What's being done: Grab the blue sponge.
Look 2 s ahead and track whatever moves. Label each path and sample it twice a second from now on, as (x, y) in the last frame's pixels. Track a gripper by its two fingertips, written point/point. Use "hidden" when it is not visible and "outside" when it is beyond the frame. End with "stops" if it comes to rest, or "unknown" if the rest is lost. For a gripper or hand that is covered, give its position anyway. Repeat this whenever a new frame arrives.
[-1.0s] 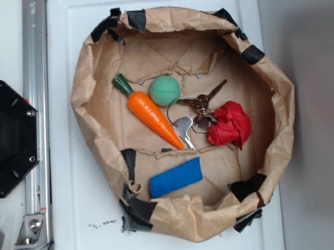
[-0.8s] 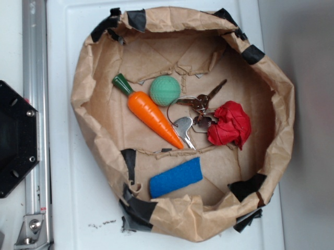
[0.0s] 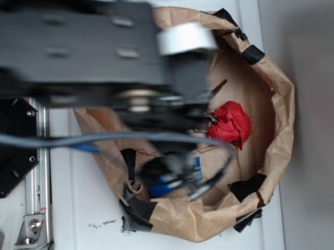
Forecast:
blue sponge: (176, 178) (176, 178) (176, 182) (181, 158) (185, 135)
black robot gripper: (166, 70)/(170, 148) (188, 103)/(193, 166) (176, 164)/(183, 197) (179, 142)/(185, 174) (182, 119)/(188, 152)

